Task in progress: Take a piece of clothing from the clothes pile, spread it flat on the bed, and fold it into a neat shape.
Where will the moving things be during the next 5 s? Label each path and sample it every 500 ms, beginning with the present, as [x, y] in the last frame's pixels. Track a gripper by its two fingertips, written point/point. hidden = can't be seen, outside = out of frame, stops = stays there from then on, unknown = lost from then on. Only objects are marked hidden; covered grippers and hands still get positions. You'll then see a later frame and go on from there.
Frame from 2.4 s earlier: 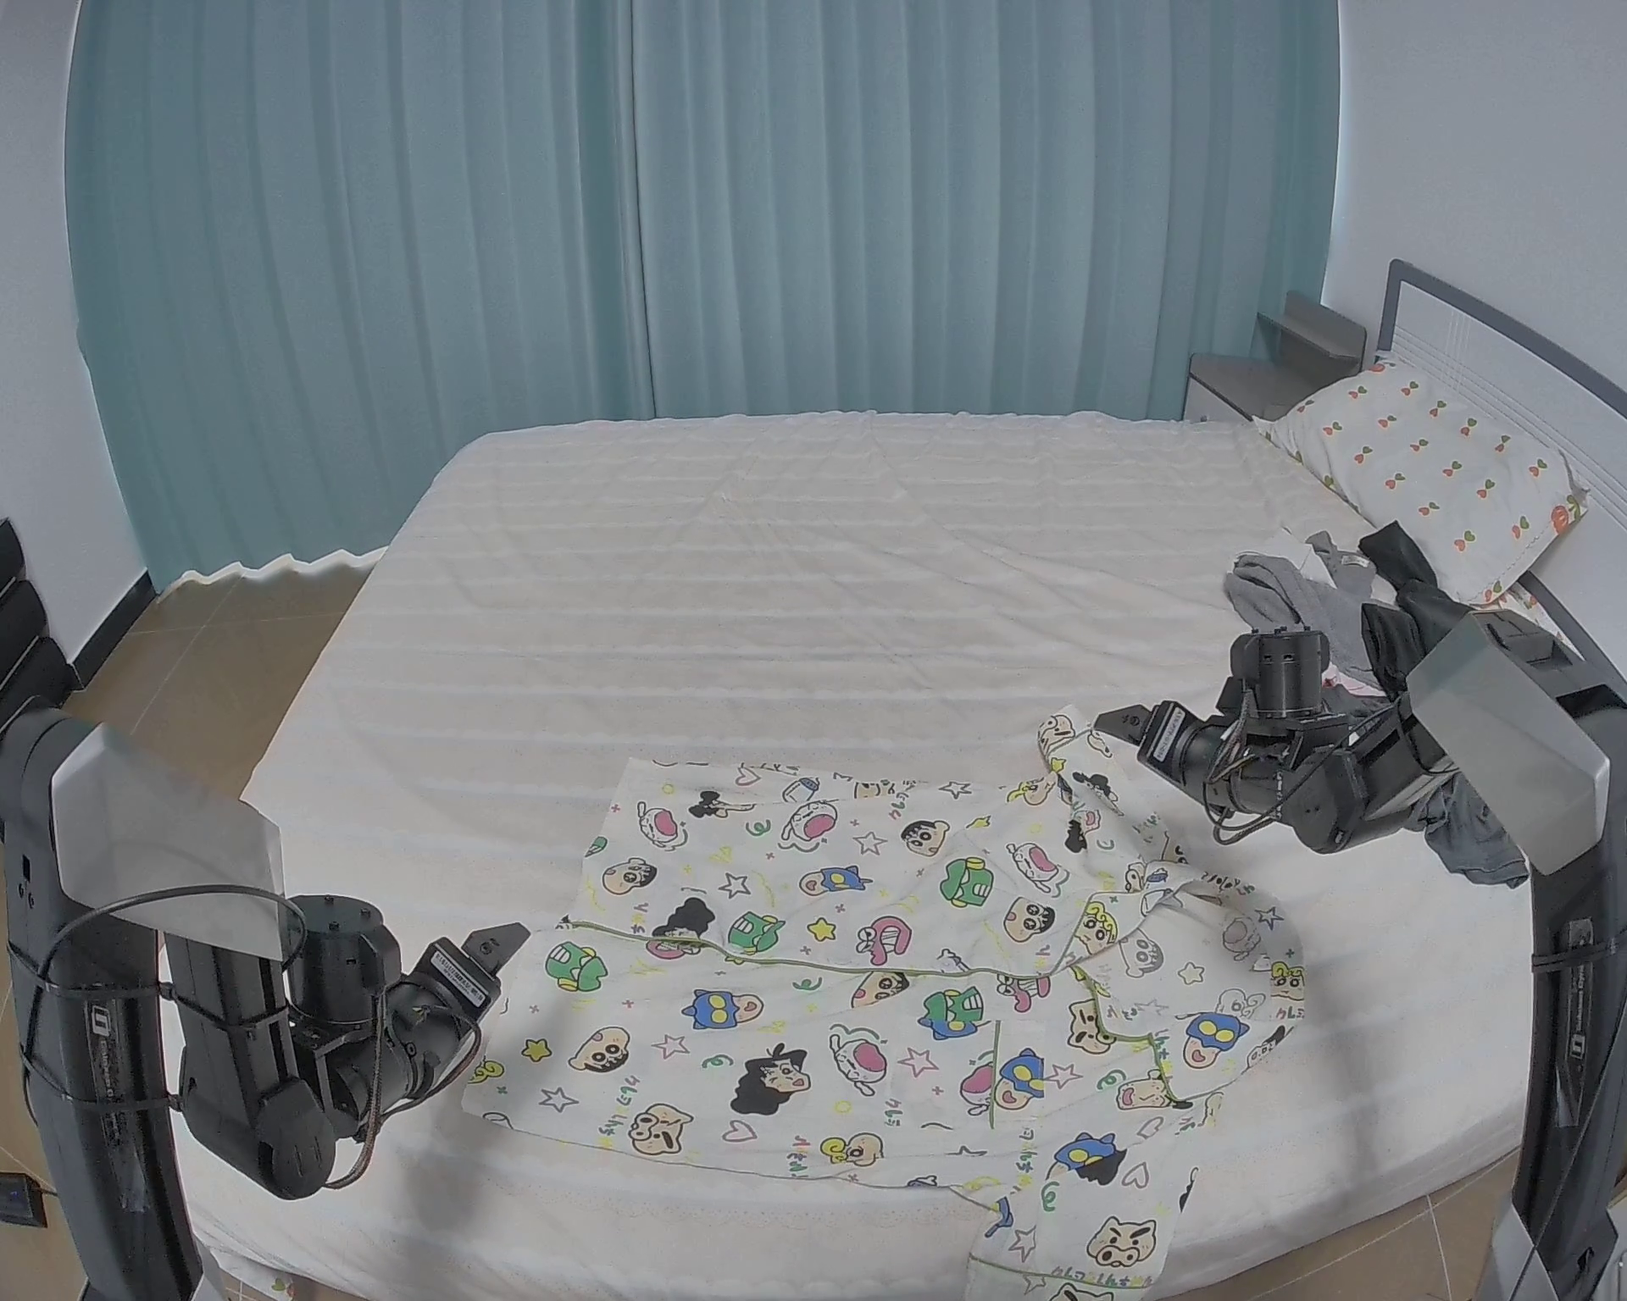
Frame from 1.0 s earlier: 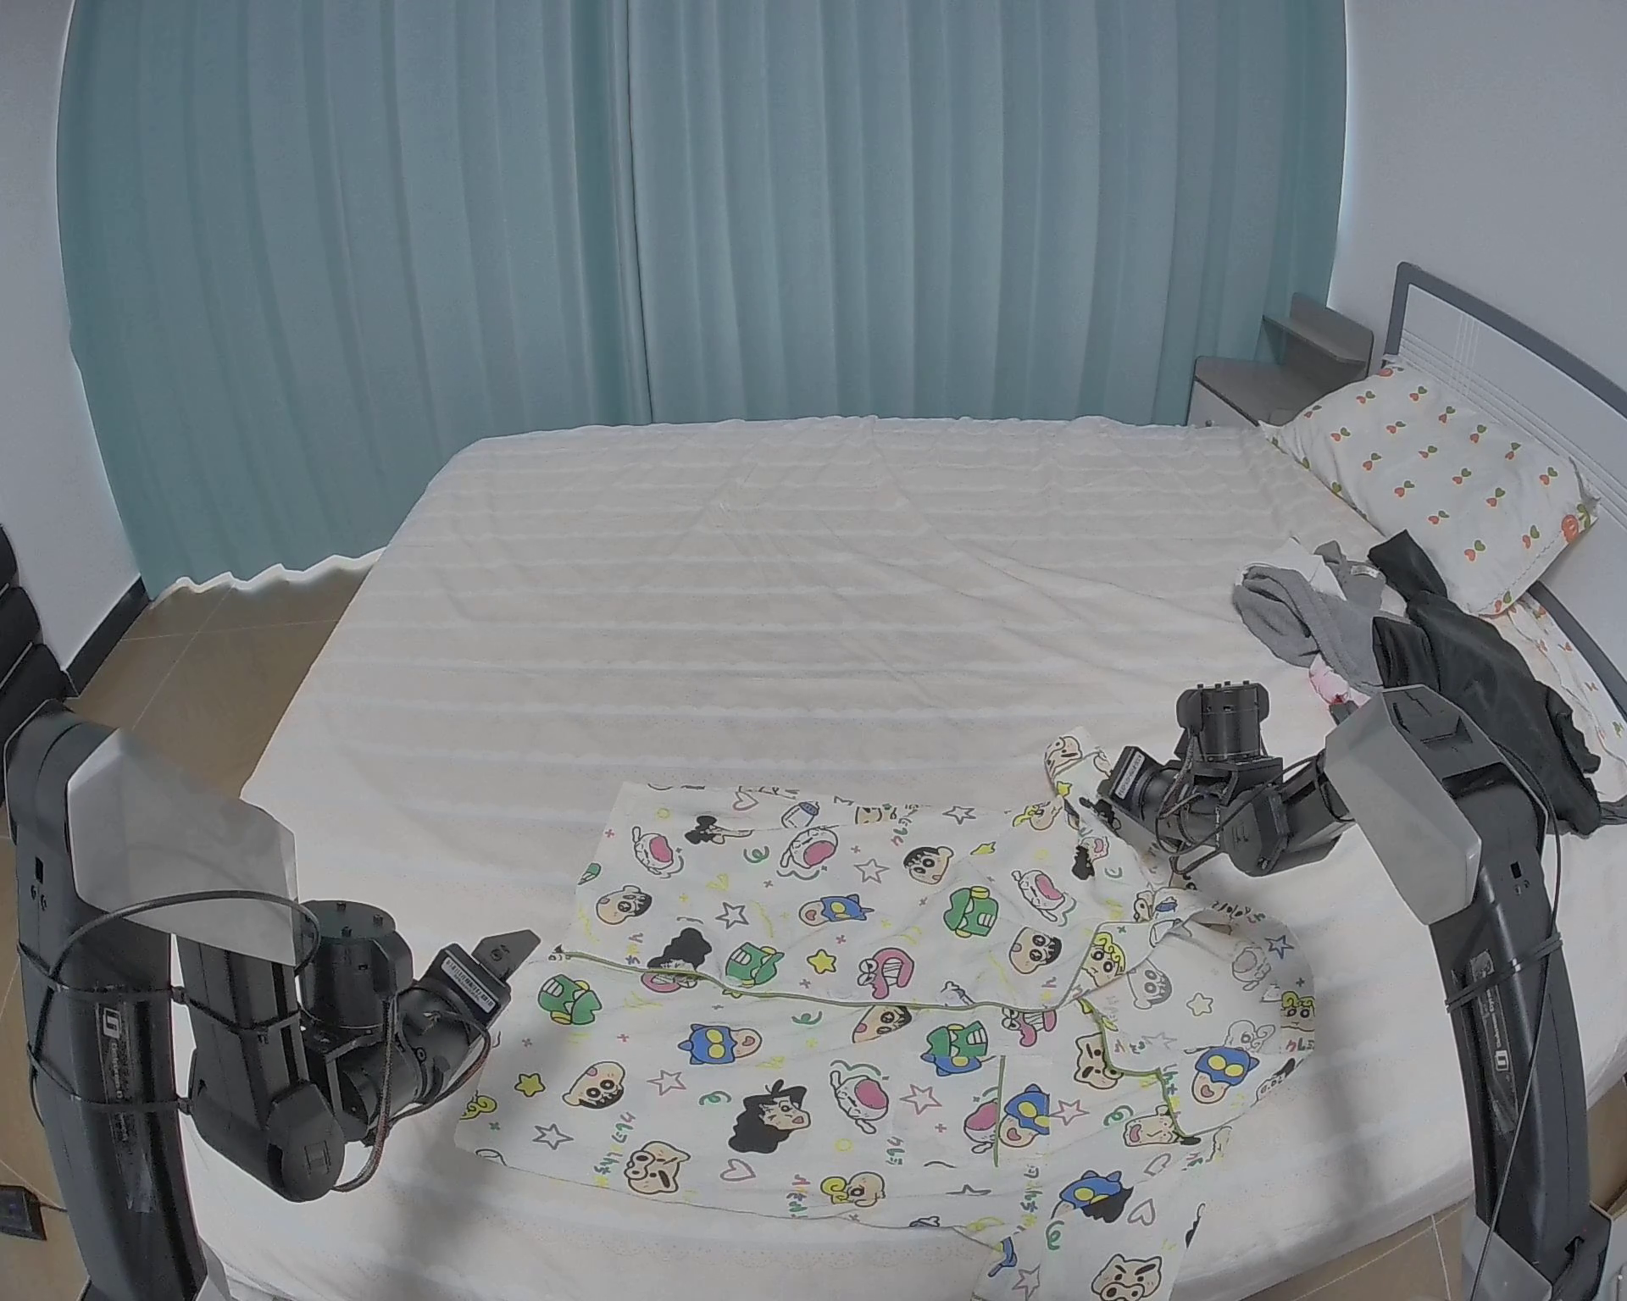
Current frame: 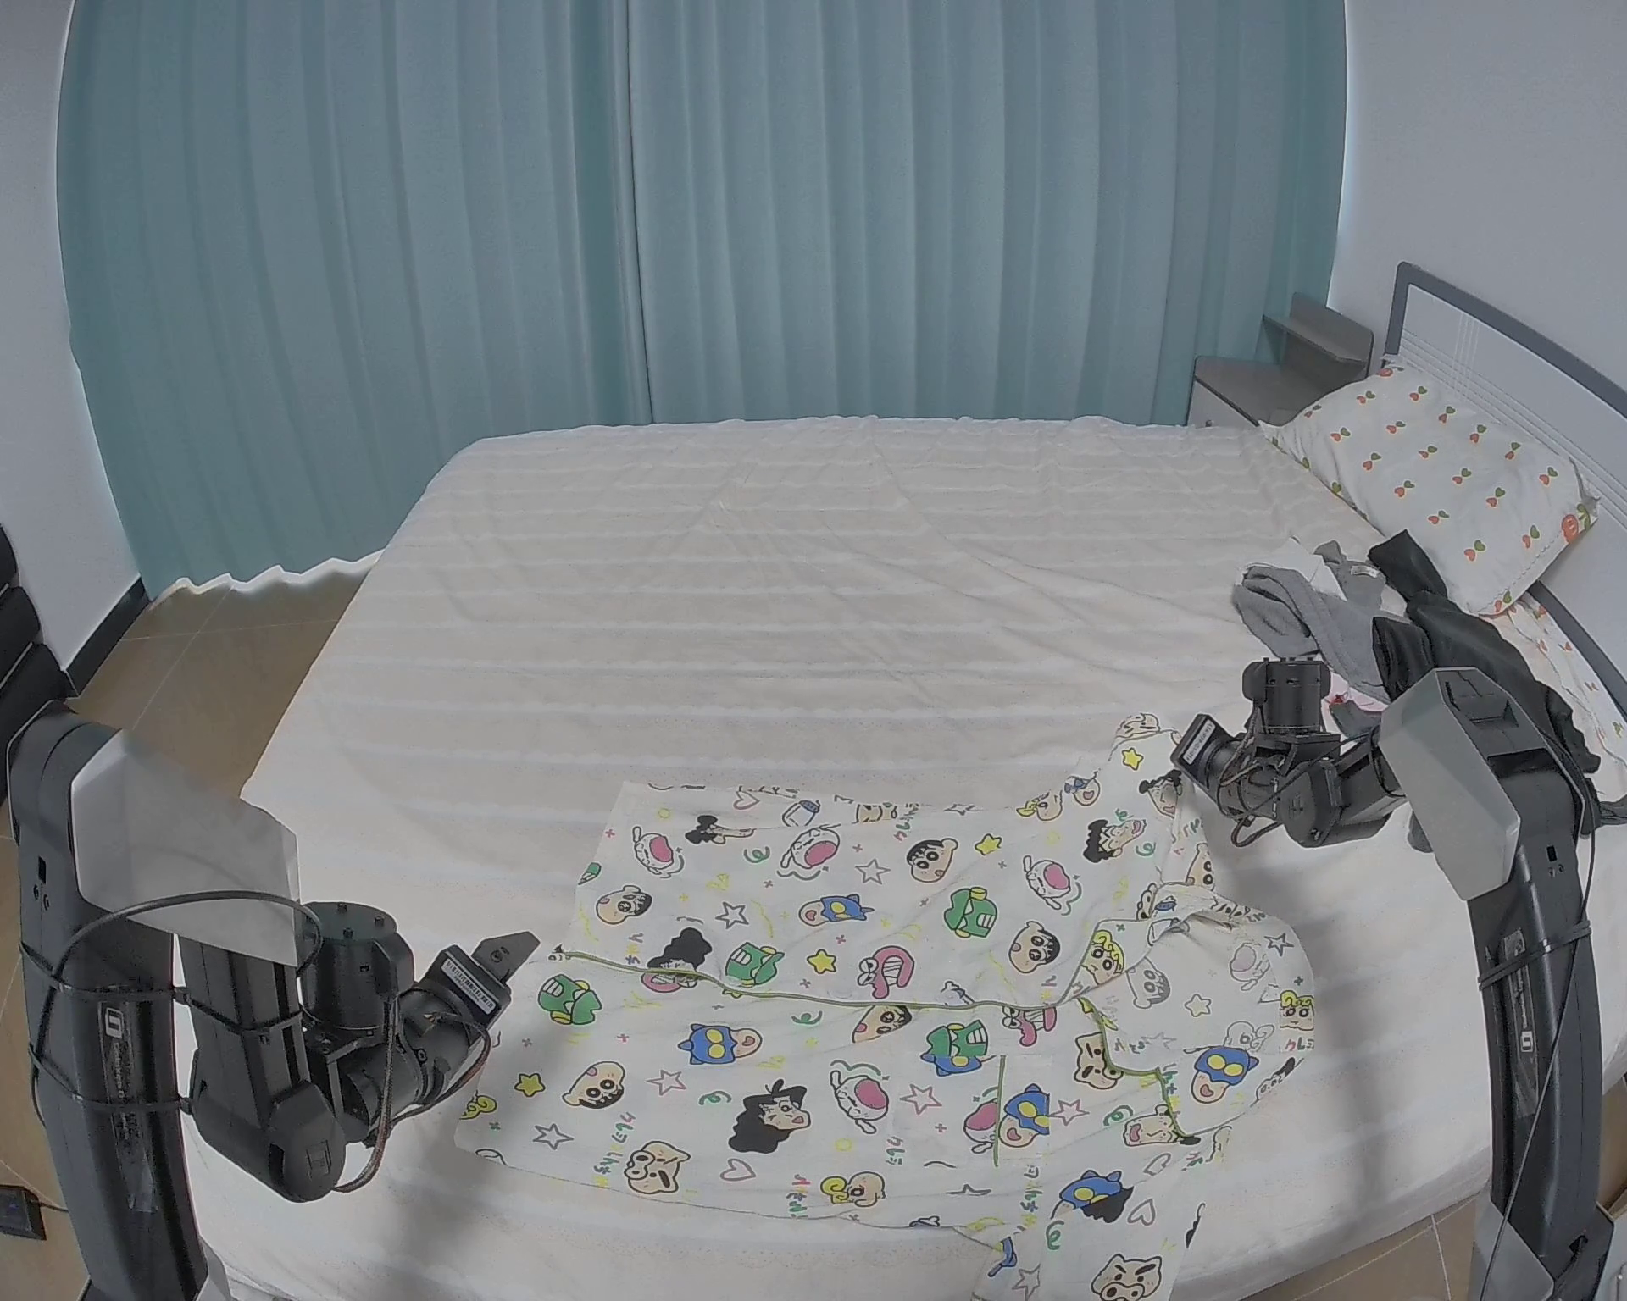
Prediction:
cartoon print pajama shirt: [905, 1009] [905, 1009] [905, 1009] [904, 992] [902, 969] [902, 966] [899, 967] stops
robot's left gripper: [469, 1022]/[529, 944] [470, 1022]/[530, 943] [471, 1025]/[532, 946] [480, 1041]/[545, 965] [471, 1069]/[562, 1026] [457, 1077]/[559, 1056] [495, 1079]/[501, 1078] [473, 1112]/[478, 1111] stops
robot's right gripper: [1187, 761]/[1190, 763] [1197, 778]/[1201, 782] [1187, 766]/[1245, 830] [1216, 843]/[1280, 896] [1213, 881]/[1275, 921] [1200, 916]/[1263, 953] [1197, 934]/[1261, 969] [1161, 1086]/[1236, 1078] [1103, 1167]/[1192, 1138] [1073, 1188]/[1164, 1154] [1118, 1191]/[1123, 1189]

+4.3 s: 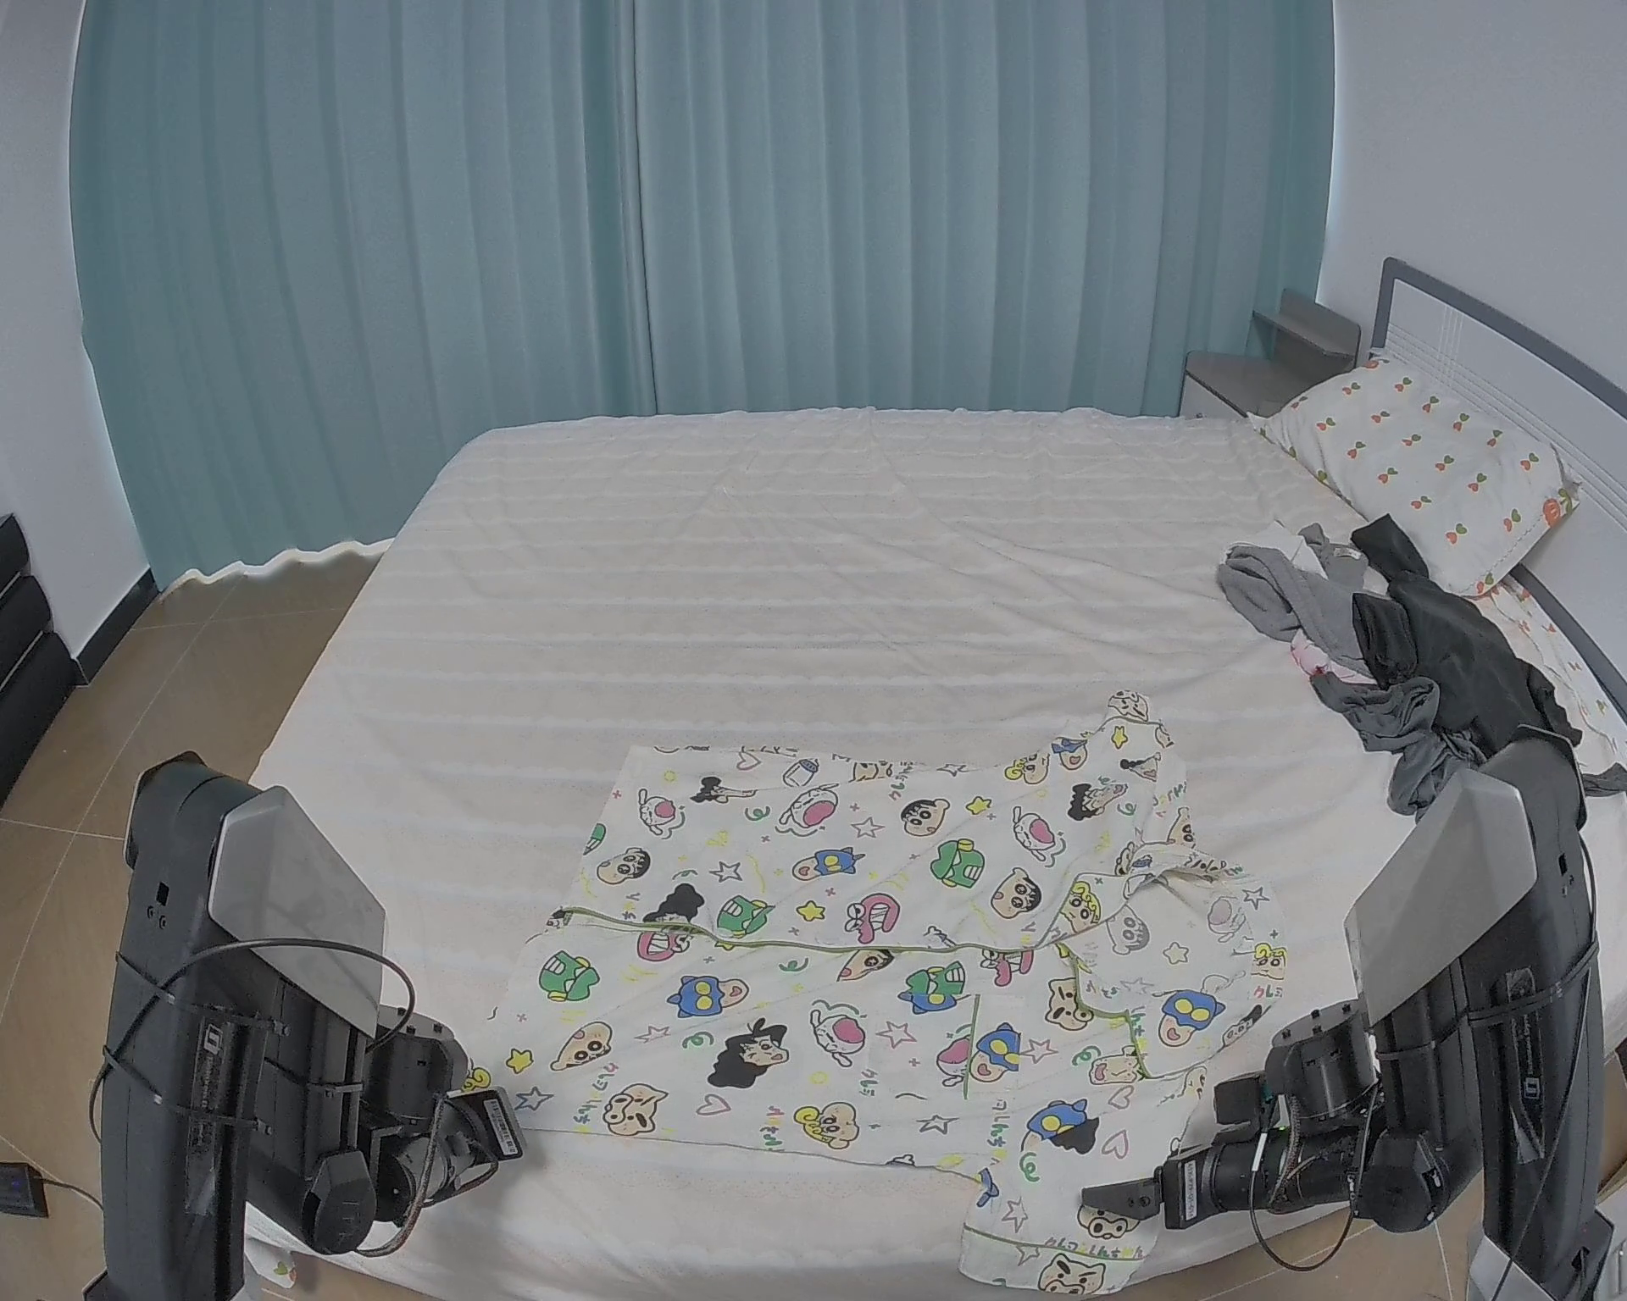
cartoon print pajama shirt: [890, 971] [890, 972] [887, 975] [882, 979] [882, 981] [884, 980] [885, 978] [885, 978] [885, 976] [887, 929] [890, 872]
robot's left gripper: [477, 1109]/[482, 1108] [478, 1109]/[483, 1108] [477, 1128]/[482, 1127] [470, 1153]/[475, 1153] [475, 1167]/[480, 1167] [418, 1152]/[528, 1153] [413, 1121]/[502, 1089] [393, 1108]/[473, 1066] [416, 1109]/[488, 1055] stops
robot's right gripper: [1086, 1192]/[1176, 1159] [1102, 1179]/[1129, 1168] [1130, 1182]/[1135, 1180] [1154, 1221]/[1158, 1219] [1163, 1231]/[1167, 1228] [1167, 1228]/[1172, 1226] [1197, 1200]/[1202, 1198] [1200, 1194]/[1204, 1192] [1193, 1196]/[1197, 1194] [1176, 1170]/[1182, 1167] [1099, 1148]/[1186, 1118]

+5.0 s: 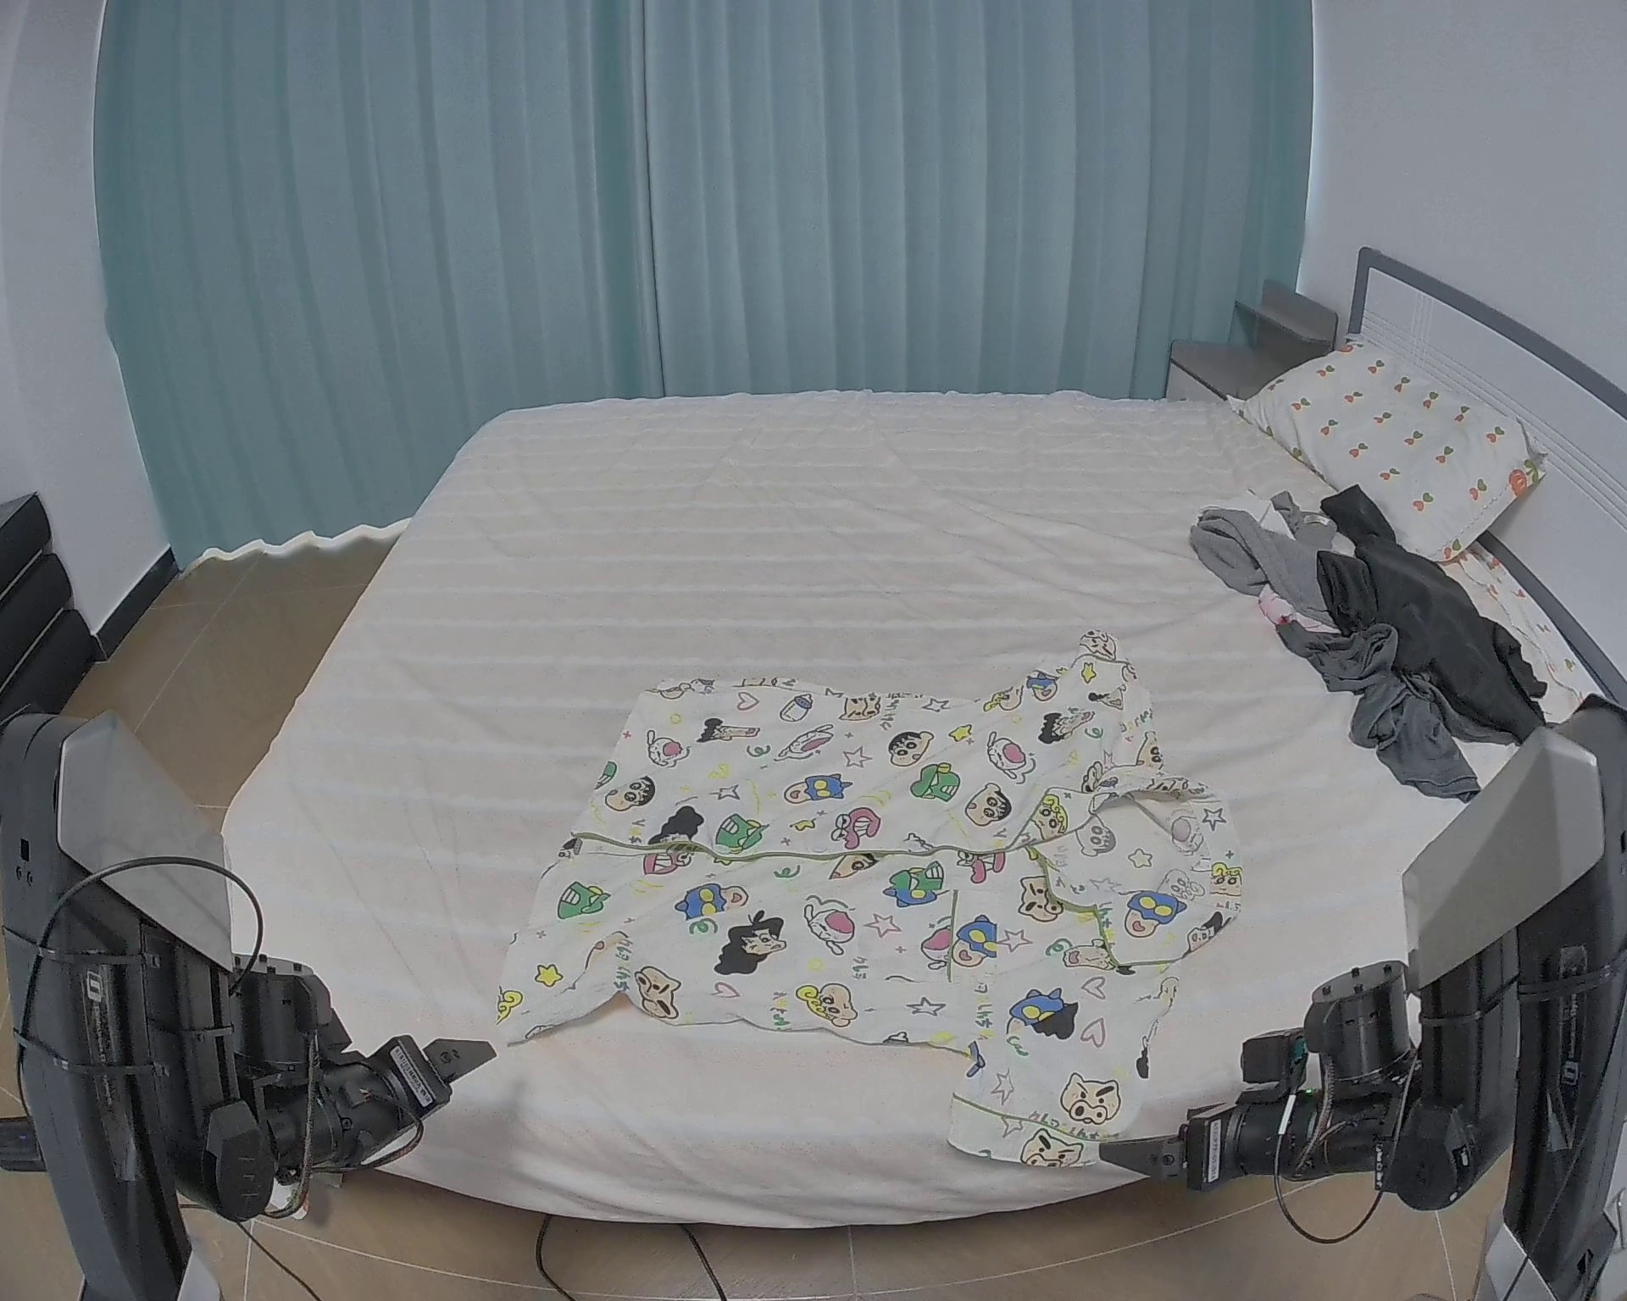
robot's left gripper: [413, 1108]/[487, 1055] [413, 1110]/[489, 1058] [414, 1111]/[489, 1059] [409, 1109]/[486, 1059] [444, 1097]/[531, 1054] [473, 1054]/[560, 1000] [513, 1037]/[602, 979] [499, 1030]/[587, 969] [503, 1016]/[578, 975] [537, 1007]/[541, 1005] [520, 1018]/[525, 1016]
robot's right gripper: [1099, 1148]/[1186, 1118] [1029, 1128]/[1123, 1096] [1032, 1117]/[1131, 1087] [1076, 1112]/[1080, 1111] [1090, 1112]/[1094, 1112] [1125, 1095]/[1129, 1095] [1151, 1083]/[1154, 1083] [1154, 1081]/[1157, 1081] [1155, 1084]/[1158, 1084] [1157, 1091]/[1161, 1091] [1169, 1126]/[1173, 1125]

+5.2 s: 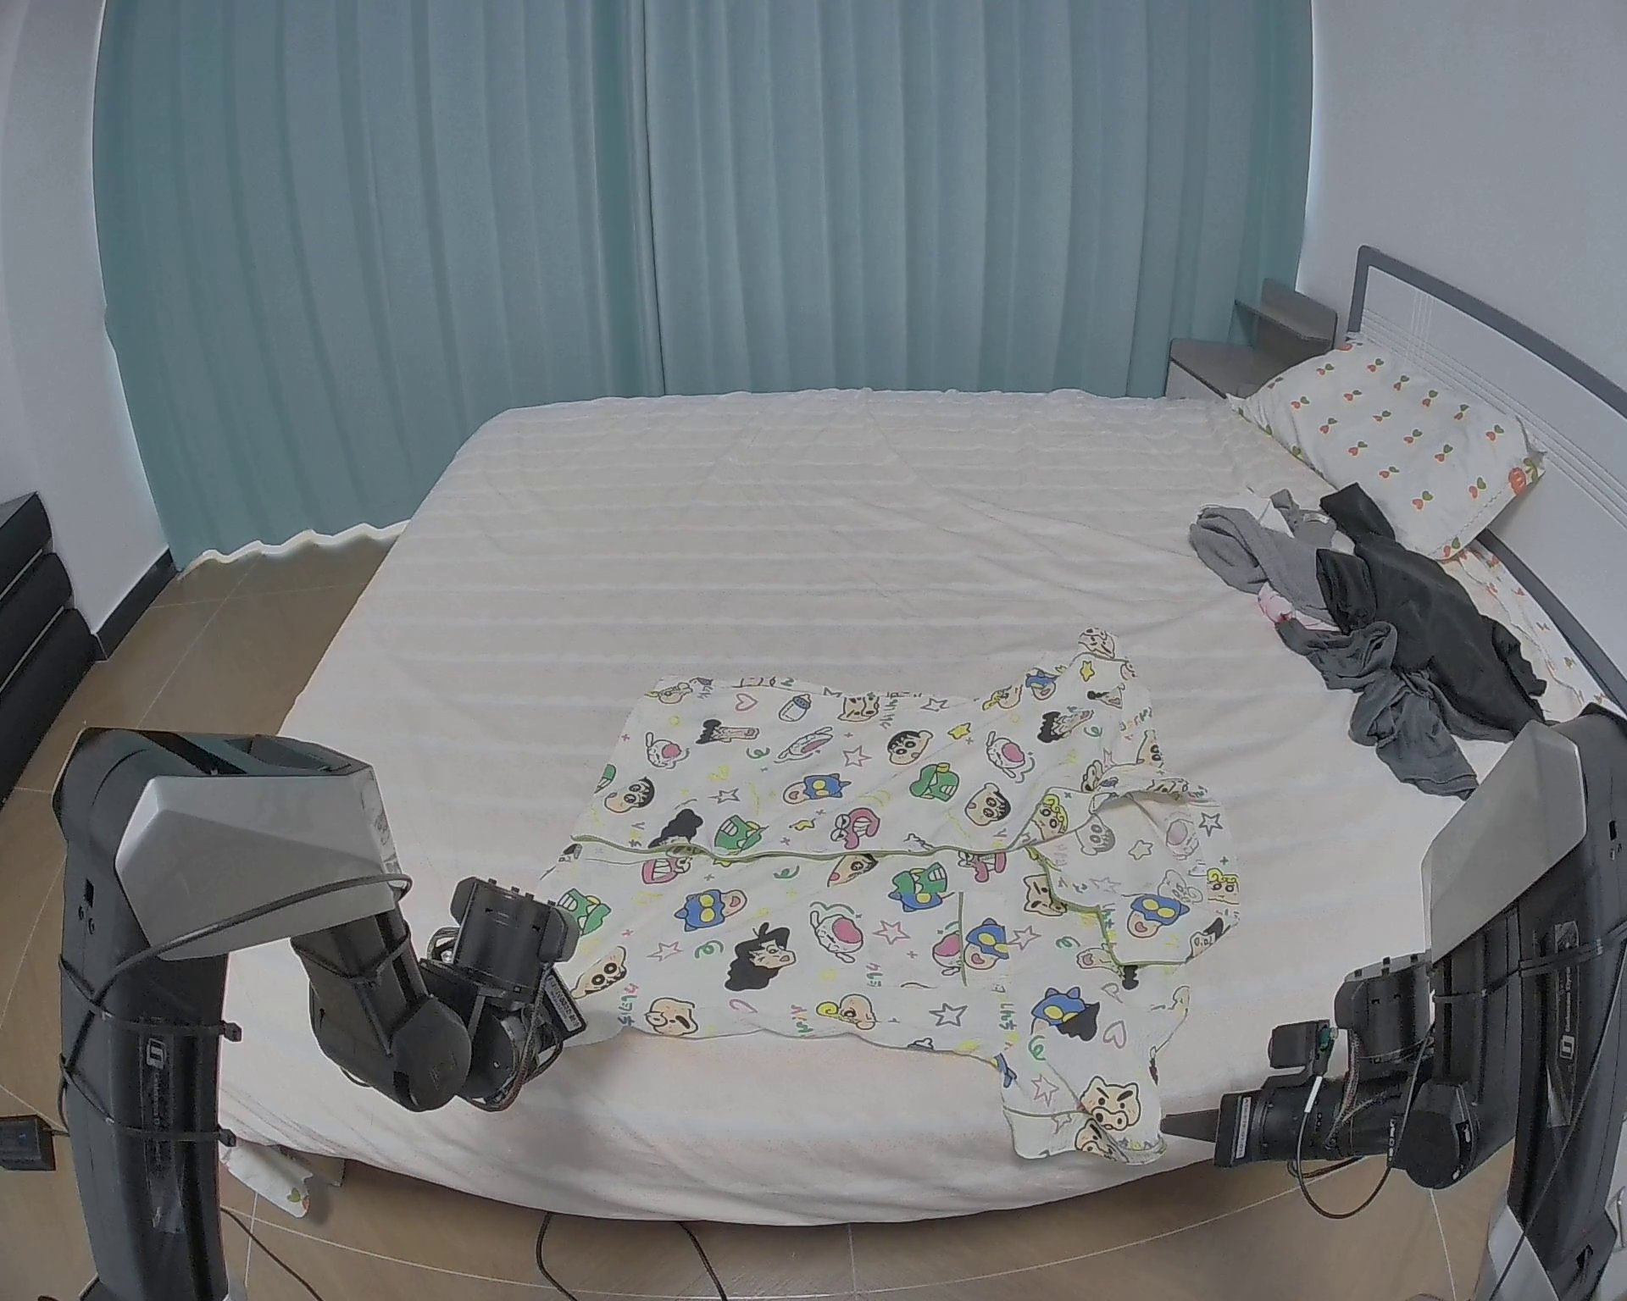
cartoon print pajama shirt: [897, 874] [897, 874] [897, 874] [897, 874] [897, 874] [898, 874] [900, 873] [901, 865] [905, 844] [909, 822] [906, 811]
robot's left gripper: [518, 1018]/[522, 1016] [517, 1017]/[522, 1014] [519, 1012]/[523, 1010] [520, 1011]/[524, 1009] [521, 1008]/[525, 1006] [521, 1010]/[525, 1008] [518, 1002]/[522, 999] [517, 937]/[521, 934] [530, 880]/[535, 877] [524, 820]/[528, 817] [549, 784]/[553, 781]
robot's right gripper: [1165, 1124]/[1168, 1123] [1101, 1130]/[1176, 1110] [1076, 1116]/[1152, 1097] [1070, 1100]/[1147, 1087] [1066, 1089]/[1140, 1077] [1117, 1078]/[1121, 1076] [1129, 1055]/[1132, 1054] [1124, 1017]/[1126, 1016] [1126, 950]/[1128, 949] [1129, 898]/[1131, 898] [1132, 844]/[1135, 845]

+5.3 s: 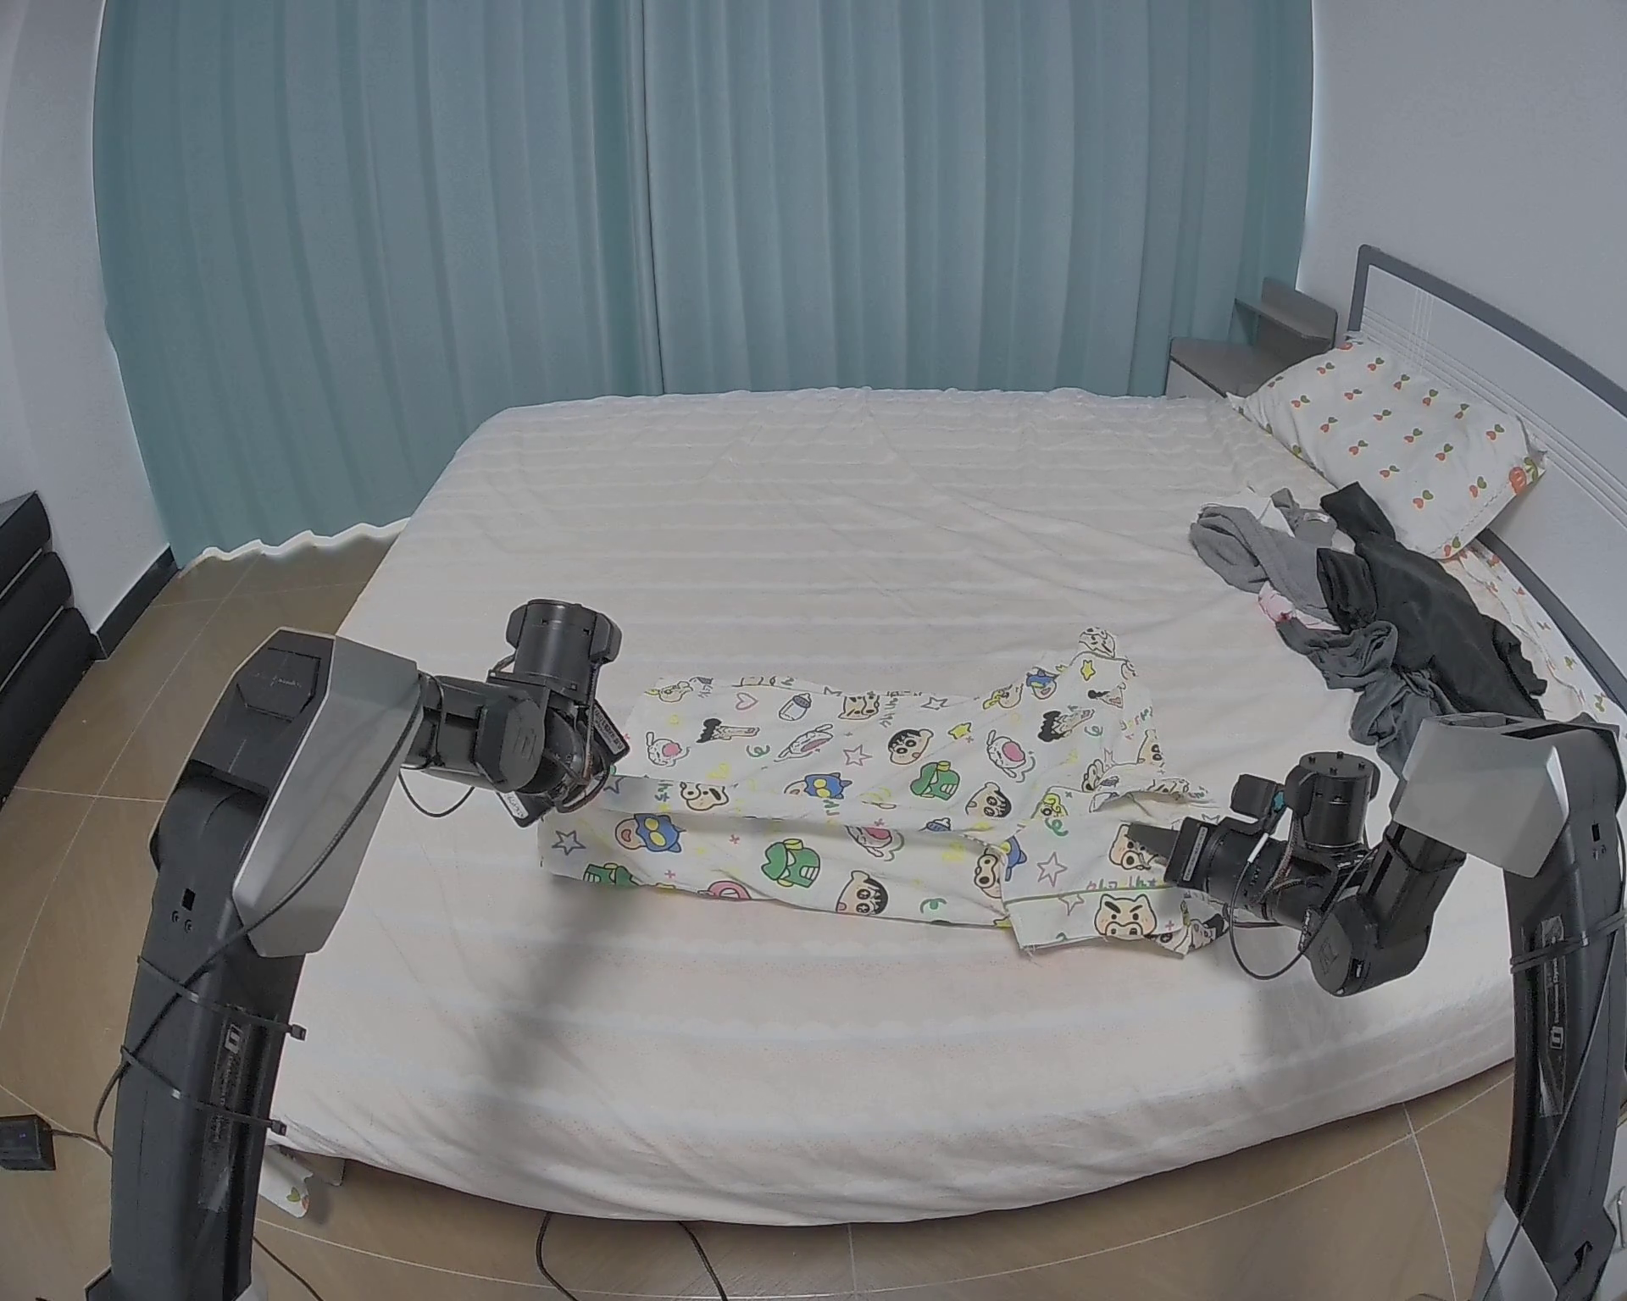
cartoon print pajama shirt: [902, 803] [900, 798] [902, 802] [903, 807] [907, 840] [913, 879] [914, 906] [915, 928] stops
robot's left gripper: [571, 775]/[575, 772] [569, 845]/[605, 821] [538, 821]/[613, 749] [495, 688]/[567, 590] [472, 771]/[540, 673] [490, 910]/[555, 831] [506, 966]/[569, 884] [537, 978]/[608, 902] [570, 1012]/[654, 944] [566, 1006]/[657, 947] [587, 934]/[674, 871]
robot's right gripper: [1136, 826]/[1139, 826] [1134, 809]/[1150, 814] [1140, 802]/[1205, 824] [1178, 773]/[1236, 814] [1170, 773]/[1227, 817] [1145, 795]/[1204, 836] [1129, 805]/[1190, 843] stops

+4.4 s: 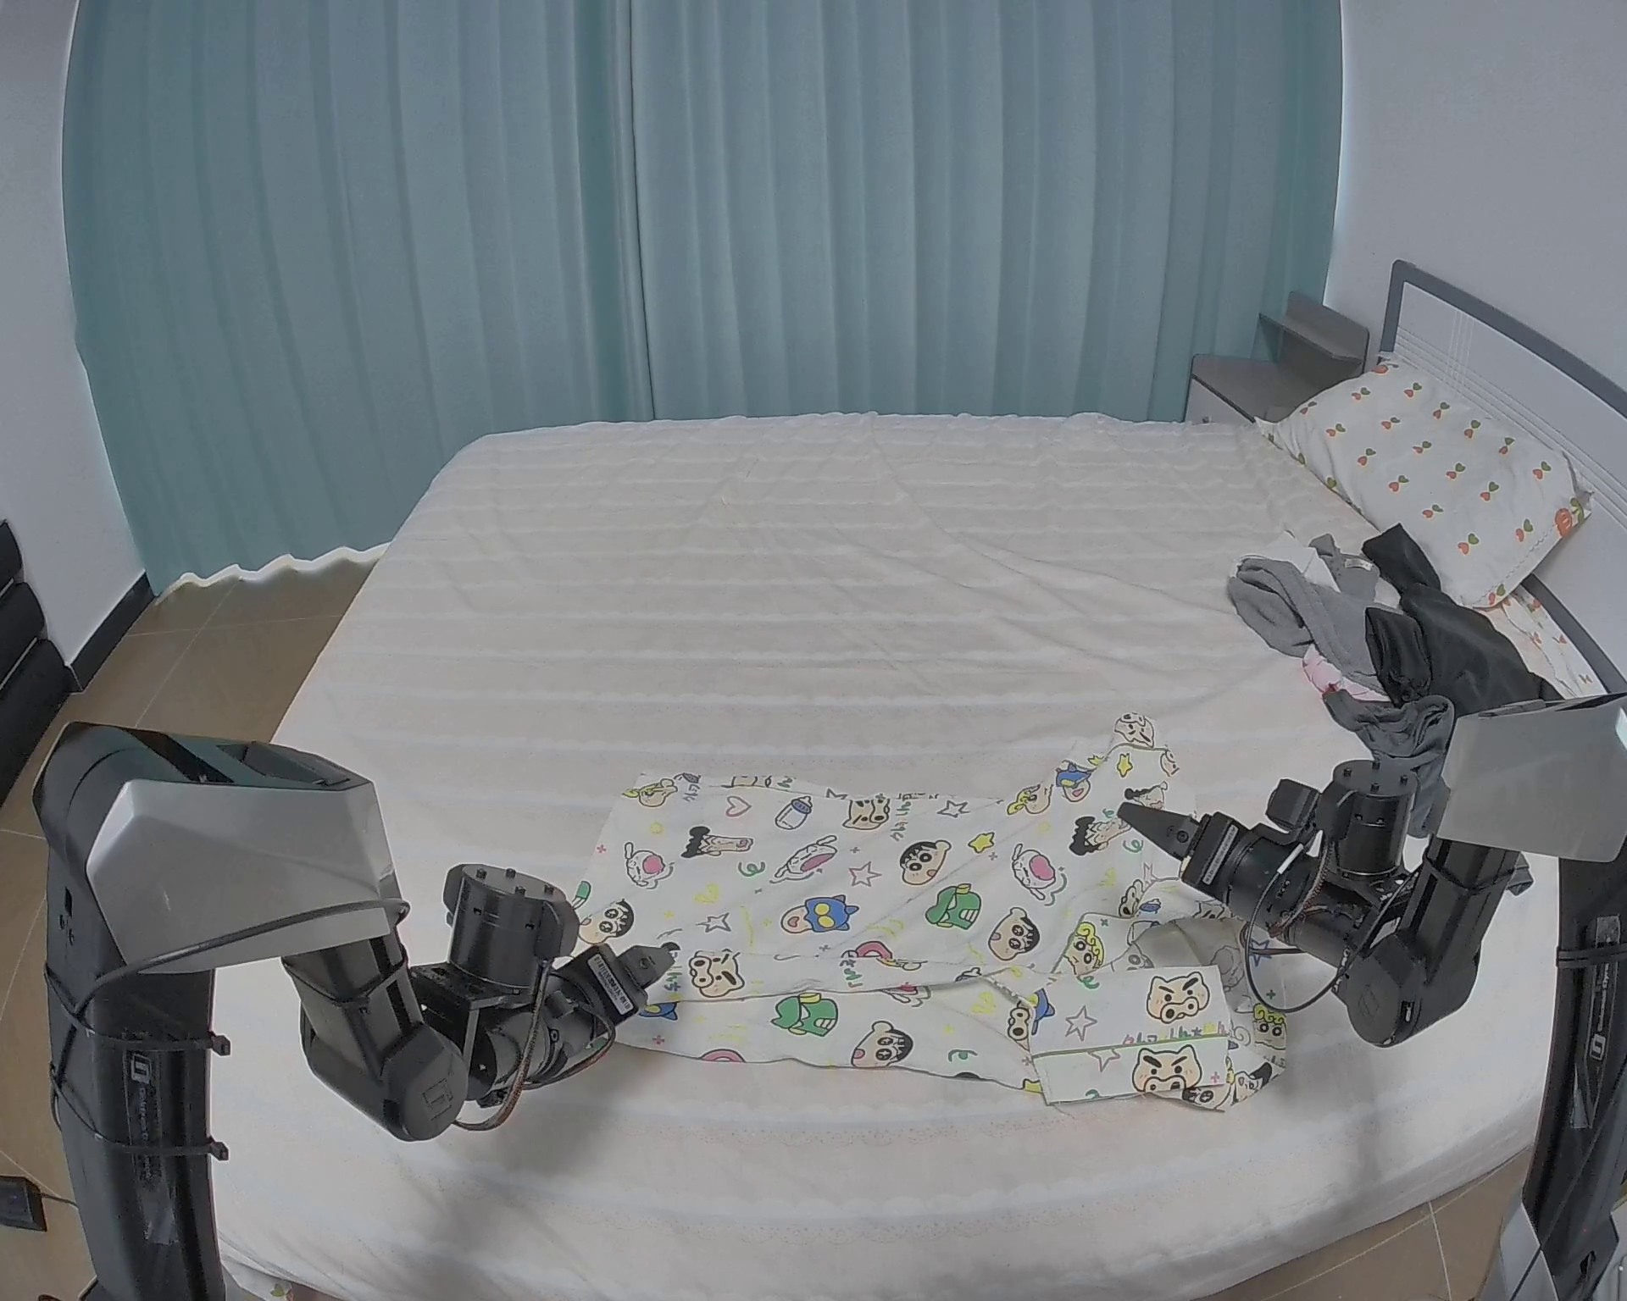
robot's left gripper: [568, 1017]/[659, 958] [582, 962]/[671, 902] [570, 838]/[649, 768] [510, 885]/[602, 858] [493, 927]/[582, 938] [529, 943]/[618, 958] [557, 961]/[598, 969] [559, 978]/[564, 979] stops
robot's right gripper: [1125, 810]/[1187, 846] [1125, 810]/[1186, 847] [1125, 808]/[1186, 844] [1123, 817]/[1185, 852] [1118, 830]/[1181, 863] [1114, 832]/[1178, 865] [1113, 834]/[1177, 866] [1113, 834]/[1177, 866] [1132, 896]/[1200, 911] [1155, 948]/[1219, 948] [1123, 991]/[1181, 986]

